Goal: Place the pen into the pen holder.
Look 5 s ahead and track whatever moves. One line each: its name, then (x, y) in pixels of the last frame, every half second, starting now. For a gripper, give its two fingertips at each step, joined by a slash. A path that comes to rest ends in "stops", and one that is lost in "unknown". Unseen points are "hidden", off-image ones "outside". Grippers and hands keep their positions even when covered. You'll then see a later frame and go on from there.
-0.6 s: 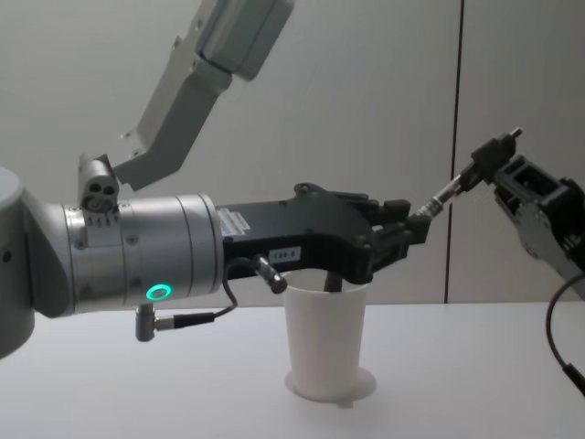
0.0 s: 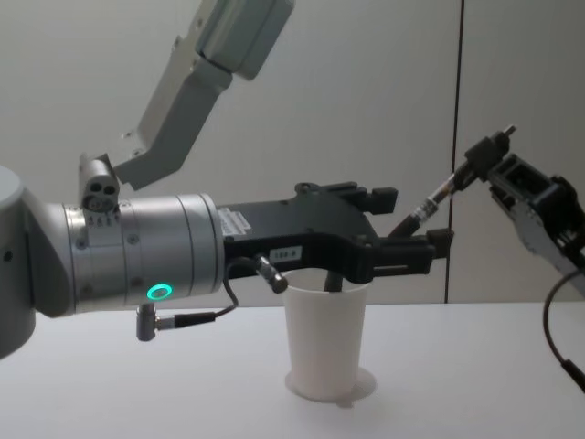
black and silver pen: (447, 187) (452, 171) (456, 154) (454, 149) (433, 160) (412, 171) (394, 181) (367, 216) (327, 288) (319, 303) (319, 303)
right gripper: (476, 151)/(495, 143) (479, 127)/(496, 118) (482, 103)/(498, 92) (476, 95)/(492, 86) (449, 109)/(463, 100) (424, 124)/(437, 115) (402, 138)/(415, 128) (380, 148)/(399, 141) (357, 153)/(389, 154) (352, 153)/(399, 156) (367, 151)/(414, 154)

